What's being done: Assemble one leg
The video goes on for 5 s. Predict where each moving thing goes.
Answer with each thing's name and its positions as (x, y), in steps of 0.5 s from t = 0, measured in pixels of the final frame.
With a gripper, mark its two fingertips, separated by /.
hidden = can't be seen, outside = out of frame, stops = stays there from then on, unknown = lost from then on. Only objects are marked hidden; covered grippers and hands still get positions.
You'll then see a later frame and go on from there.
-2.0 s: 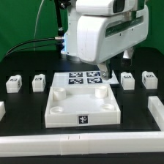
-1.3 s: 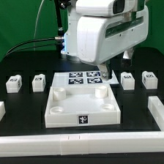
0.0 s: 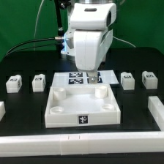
white square tabletop: (82, 106) (82, 106) (82, 106) (82, 106) (82, 106) (82, 105) (82, 105) (95, 109) (107, 113) (120, 116) (122, 117)
gripper: (94, 82)/(100, 70) (85, 83)/(83, 72) (82, 87)/(80, 75) (81, 93)/(79, 80) (80, 95)/(79, 82) (80, 88)/(80, 87) (80, 88)/(80, 87) (89, 91)/(89, 90) (105, 96)/(105, 95) (114, 99)/(113, 97) (115, 99)/(115, 97)

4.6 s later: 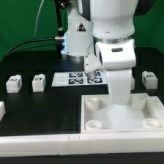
gripper: (115, 99)/(114, 97) (115, 101)/(114, 95) (116, 105)/(113, 91) (115, 100)/(112, 86) (111, 82)/(111, 71) (105, 82)/(117, 72) (107, 76)/(131, 72) (127, 73)/(150, 70) (146, 71)/outside (143, 70)/outside (143, 74)/outside

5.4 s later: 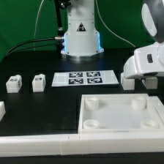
white table leg with tags: (150, 80) (150, 80) (153, 80) (153, 72) (152, 64) (152, 61) (151, 62) (151, 69) (152, 76) (156, 84) (156, 86)
gripper: (144, 79)/outside (141, 83)/(163, 81) (147, 83)/(159, 82) (148, 83)/(158, 82) (146, 64)/(156, 64) (149, 66)/(160, 65) (146, 63)/(158, 62) (146, 67)/(159, 64) (146, 71)/(159, 69) (152, 80)/outside (151, 81)/outside

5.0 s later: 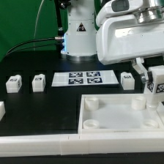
white square tabletop: (120, 117) (120, 117) (120, 117) (119, 116) (115, 117) (113, 117) (113, 117) (113, 117) (113, 117) (112, 117) (111, 116)
white table leg with tags: (156, 86) (158, 95) (154, 100) (152, 103) (148, 104) (148, 104) (148, 105) (148, 105) (148, 105) (148, 105) (146, 105)
gripper: (151, 81)/outside (153, 91)/outside (147, 97)/(162, 94) (146, 99)/(160, 96) (141, 99)/(155, 97) (133, 102)/(159, 97) (134, 100)/outside (140, 92)/outside (135, 96)/outside (137, 99)/outside (125, 104)/(158, 94)

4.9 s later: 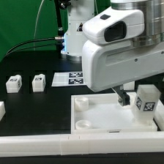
white square tabletop: (111, 116) (111, 116) (111, 116) (113, 117) (119, 118) (122, 118) stops
white table leg with tags: (146, 105) (142, 105) (141, 105) (142, 105) (147, 105) (152, 106) (154, 107) stops
gripper: (127, 104)/(160, 94) (127, 105)/(153, 97) (133, 103)/(148, 99) (134, 102)/(151, 100) (140, 100)/(155, 102) (142, 98)/(152, 104) (144, 98)/(153, 104) (140, 97)/outside (138, 102)/outside (139, 105)/outside (146, 104)/(162, 102)

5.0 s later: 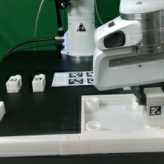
gripper: (146, 104)/(162, 102) (144, 101)/(160, 103) (148, 99)/(159, 105) (152, 98)/(161, 105) (141, 98)/outside (141, 102)/outside (137, 106)/outside (146, 104)/(161, 101) (145, 103)/(161, 102) (146, 101)/(160, 105) (148, 100)/(160, 106)

